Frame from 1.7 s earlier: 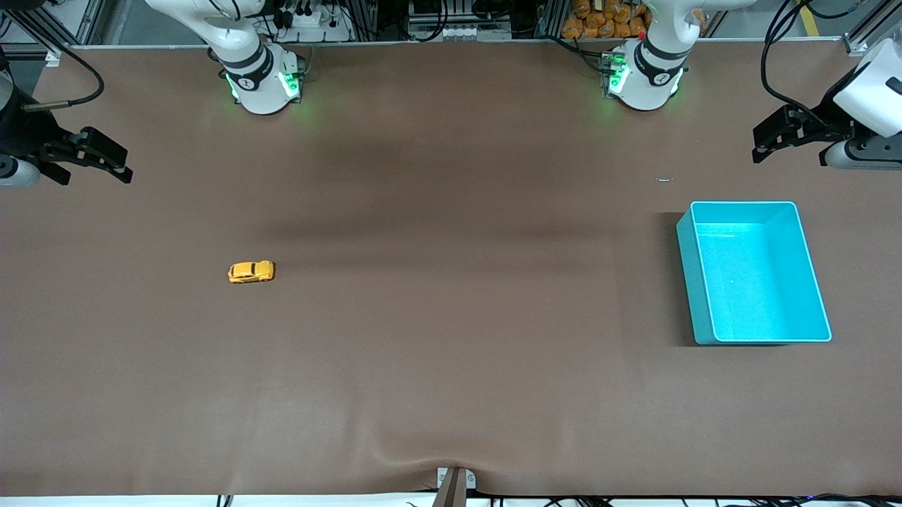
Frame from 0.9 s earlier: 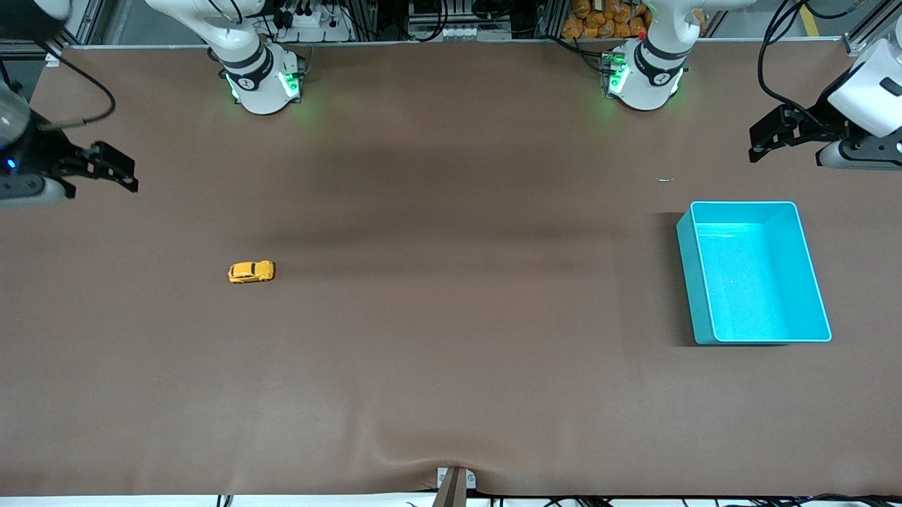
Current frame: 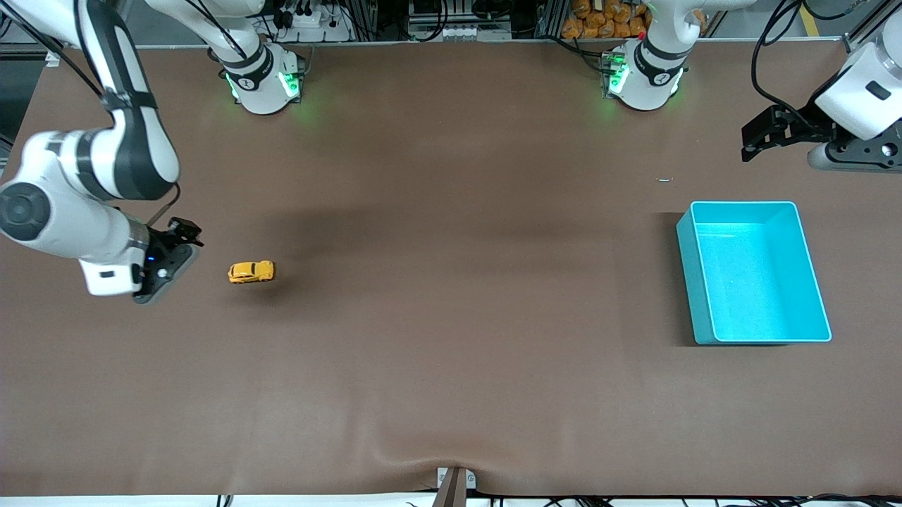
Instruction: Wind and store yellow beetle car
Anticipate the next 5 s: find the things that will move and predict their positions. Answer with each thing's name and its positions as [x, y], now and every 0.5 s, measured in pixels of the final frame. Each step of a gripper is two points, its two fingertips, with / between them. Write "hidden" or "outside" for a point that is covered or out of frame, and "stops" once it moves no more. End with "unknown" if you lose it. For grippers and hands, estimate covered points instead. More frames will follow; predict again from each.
yellow beetle toy car: [251, 272] [251, 272] [251, 272] [251, 272] [251, 272] [244, 272] [231, 273] [218, 274] [202, 275] [187, 275] [191, 276]
robot's left gripper: [746, 157]/[806, 160] [730, 175]/[789, 180] [721, 189]/[777, 193] [740, 169]/[799, 172] [742, 168]/[801, 171] [747, 169]/[805, 170] [734, 166]/[793, 169] [722, 163]/[780, 165] stops
robot's right gripper: [167, 277]/[198, 244] [210, 281]/[226, 245] [243, 284]/[250, 249] [244, 284]/[249, 253] [244, 282]/[248, 258] [245, 279]/[247, 264] [231, 280]/[233, 265] [212, 281]/[214, 266] [191, 281]/[194, 266] [176, 281]/[180, 266] [166, 281]/[170, 265]

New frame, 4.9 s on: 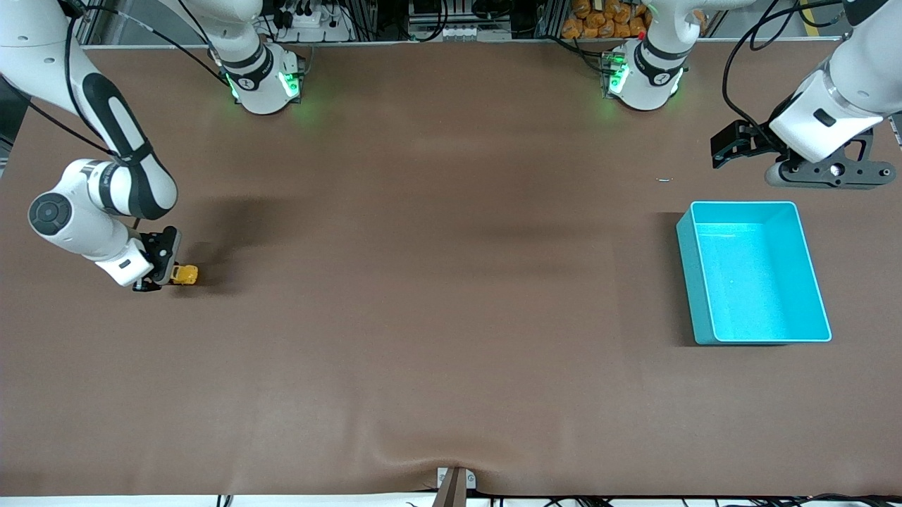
yellow beetle toy car: [175, 275] [246, 280] [318, 285] [425, 289] [615, 290] [655, 287] stops
robot's left gripper: [717, 163]/[775, 166] [716, 164]/[774, 166] [717, 164]/[774, 165] [725, 168]/[781, 166] [701, 187]/[750, 174] [683, 207]/[719, 182] [667, 233]/[686, 199] [667, 262]/[674, 226] [661, 281]/[665, 246] [660, 299]/[663, 264] [656, 302]/[658, 270]
robot's right gripper: [168, 281]/[172, 265] [169, 281]/[175, 256] [155, 283]/[163, 249] [145, 288]/[155, 253] [131, 300]/[144, 263] [95, 317]/[115, 276] [67, 327]/[107, 285] [62, 282]/[112, 251] [49, 217]/[104, 202] [30, 199]/[88, 193] [49, 191]/[105, 186]

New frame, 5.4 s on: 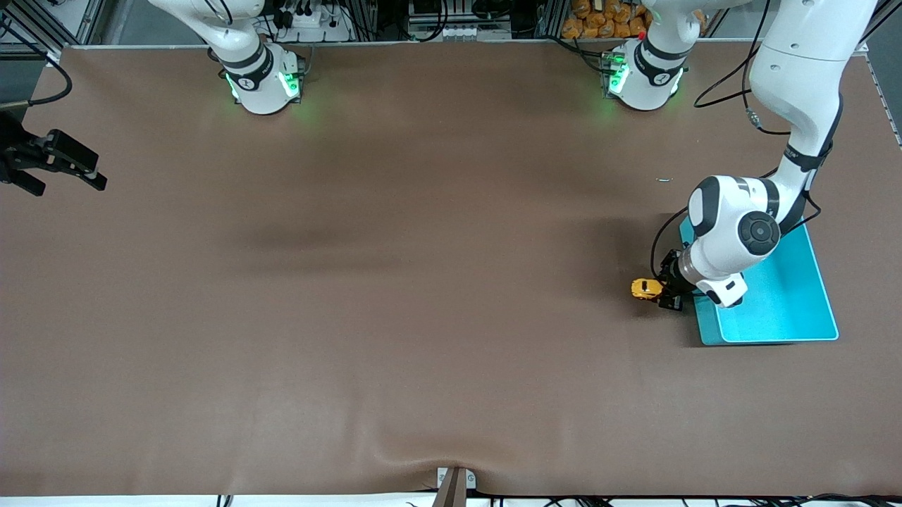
yellow beetle toy car: [655, 290] [671, 291] [732, 283] [771, 273] [764, 262] [758, 264] [752, 271] [748, 277] stops
robot's left gripper: [655, 300]/[656, 283] [669, 300]/[674, 283] [733, 292]/[744, 277] [761, 278]/[778, 270] [752, 264]/[772, 261] [748, 266]/[767, 264] [742, 273]/[760, 271] [740, 280]/[776, 278] [760, 263]/[808, 262] [760, 215]/[815, 216] [761, 174]/[821, 176]

